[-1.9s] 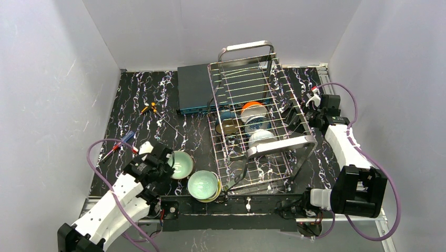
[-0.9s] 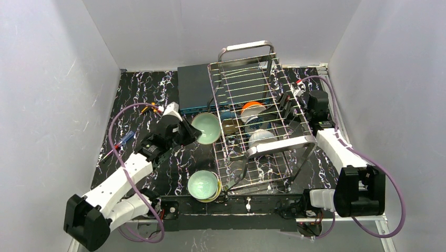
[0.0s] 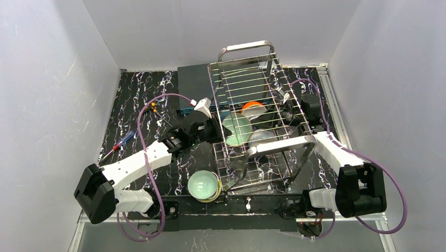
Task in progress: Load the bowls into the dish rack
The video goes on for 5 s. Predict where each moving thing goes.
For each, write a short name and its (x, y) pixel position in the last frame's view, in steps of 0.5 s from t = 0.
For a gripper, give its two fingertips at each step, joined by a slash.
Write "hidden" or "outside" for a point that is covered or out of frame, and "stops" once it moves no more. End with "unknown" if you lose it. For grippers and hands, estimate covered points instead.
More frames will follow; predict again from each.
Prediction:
pale green bowl: (237, 129) (236, 126) (241, 125) (246, 126) (252, 133) (256, 139) (255, 140) (245, 146) (247, 147) stops
left gripper: (231, 132)/(228, 136) (231, 129)/(227, 134) (235, 127)/(231, 133) (237, 126)/(235, 134) (236, 128)/(234, 140) (239, 134)/(236, 145) (243, 136)/(241, 144) (239, 143)/(236, 148) (240, 142)/(237, 148) stops
right gripper: (254, 122)/(259, 131) (252, 121)/(257, 130) (249, 124)/(254, 131) (248, 127)/(253, 132) (249, 131)/(254, 136) (250, 136)/(255, 140) (250, 136)/(255, 141) stops

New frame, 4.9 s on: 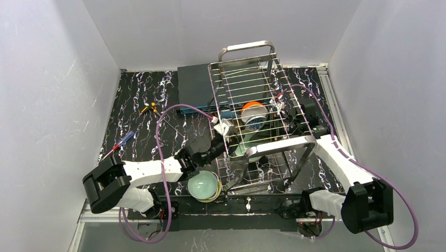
pale green bowl: (249, 148) (251, 149) (258, 152) (266, 156) (267, 163) (266, 168) (264, 167) (261, 168) (259, 170) stops
metal wire dish rack: (256, 122) (256, 122) (255, 122) (254, 123) (251, 127) (248, 128) (248, 128) (251, 129) (256, 131) stops
stack of green and yellow bowls: (204, 186) (204, 186) (203, 186) (201, 187) (194, 188) (189, 189) stops
left gripper: (240, 139)/(239, 146) (241, 140)/(240, 147) (235, 143)/(233, 152) (228, 146)/(224, 157) (222, 147)/(219, 159) (221, 149)/(218, 162) (229, 152)/(225, 165) (240, 157)/(234, 168) (252, 161)/(245, 172) stops
right gripper: (252, 138)/(257, 143) (252, 140)/(257, 145) (261, 142)/(266, 148) (273, 145)/(278, 153) (274, 150)/(279, 158) (273, 154)/(278, 160) (271, 153)/(275, 160) (267, 152)/(273, 160) (263, 152)/(270, 161) (263, 151)/(270, 161) (272, 158)/(274, 166)

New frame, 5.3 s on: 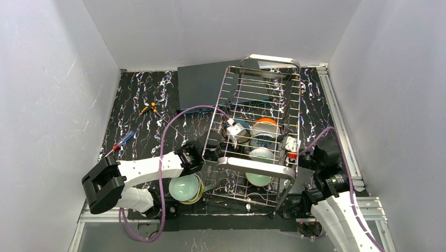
left gripper: (249, 162)/(242, 171) (252, 166)/(247, 174) (252, 168)/(247, 174) (249, 167)/(243, 172) (246, 165)/(240, 171) (247, 165)/(242, 172) (248, 166)/(243, 172) (250, 168)/(246, 175) (251, 171)/(247, 178) (249, 176)/(245, 184) (246, 179)/(243, 189)
right gripper: (272, 159)/(273, 166) (272, 160)/(275, 168) (273, 160)/(275, 169) (275, 158)/(276, 170) (280, 152)/(279, 174) (283, 146)/(283, 167) (287, 144)/(289, 157) (288, 140)/(291, 155) (288, 138)/(292, 154) (285, 141)/(290, 156) (280, 145)/(286, 159)

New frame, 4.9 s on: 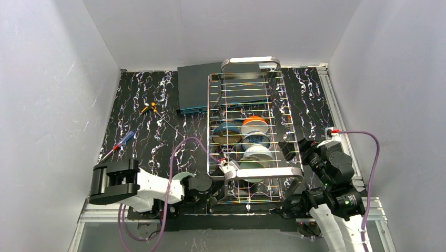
pale green bowl: (252, 168) (250, 167) (251, 168) (254, 170) (256, 171) (254, 170) (253, 170) (251, 172) (249, 176) stops
left gripper: (247, 180)/(244, 189) (241, 175)/(239, 183) (240, 173)/(238, 181) (243, 173)/(241, 180) (245, 173)/(242, 180) (243, 171)/(241, 178) (241, 170)/(240, 177) (241, 170)/(238, 177) (239, 172)/(236, 178) (231, 174)/(228, 181) (219, 174)/(215, 184)
right gripper: (282, 144)/(288, 159) (268, 155)/(274, 164) (263, 158)/(268, 165) (264, 156)/(268, 165) (265, 154)/(268, 165) (263, 155)/(267, 164) (261, 157)/(266, 164) (259, 159)/(264, 165) (256, 161)/(262, 167) (257, 162)/(263, 169) (263, 160)/(269, 169)

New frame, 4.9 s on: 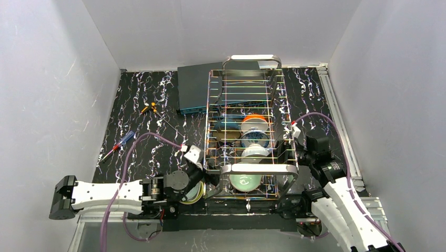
pale green bowl: (245, 177) (245, 177) (245, 177) (243, 175) (241, 173) (240, 172) (245, 173) (249, 172) (253, 173) (255, 172) (257, 171)
left gripper: (219, 174)/(215, 184) (222, 171)/(217, 181) (228, 162)/(223, 171) (230, 162)/(224, 171) (231, 163)/(226, 170) (233, 164)/(228, 170) (236, 167)/(232, 173) (238, 165)/(233, 172) (242, 167)/(238, 173) (244, 167)/(239, 173) (240, 164)/(236, 175)
right gripper: (261, 162)/(268, 169) (272, 154)/(275, 168) (268, 159)/(272, 169) (268, 159)/(272, 169) (267, 159)/(272, 169) (267, 159)/(272, 169) (267, 159)/(272, 169) (264, 159)/(270, 168) (261, 161)/(268, 167) (262, 161)/(268, 167) (265, 159)/(271, 171)

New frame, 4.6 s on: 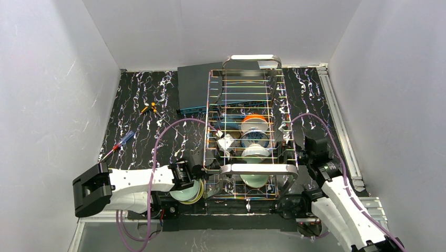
left gripper: (244, 167)/(240, 173) (239, 163)/(235, 176) (236, 160)/(231, 179) (235, 160)/(230, 179) (235, 160)/(230, 180) (235, 160)/(230, 180) (235, 160)/(230, 179) (234, 160)/(229, 179) (234, 160)/(229, 179) (234, 161)/(229, 179) (241, 170)/(229, 185)
right gripper: (262, 161)/(268, 167) (266, 159)/(272, 172) (269, 157)/(274, 177) (267, 158)/(267, 177) (265, 161)/(262, 178) (263, 168)/(264, 182) (263, 172)/(264, 186) (264, 174)/(263, 190) (262, 175)/(261, 189) (259, 175)/(260, 187) (259, 175)/(259, 186)

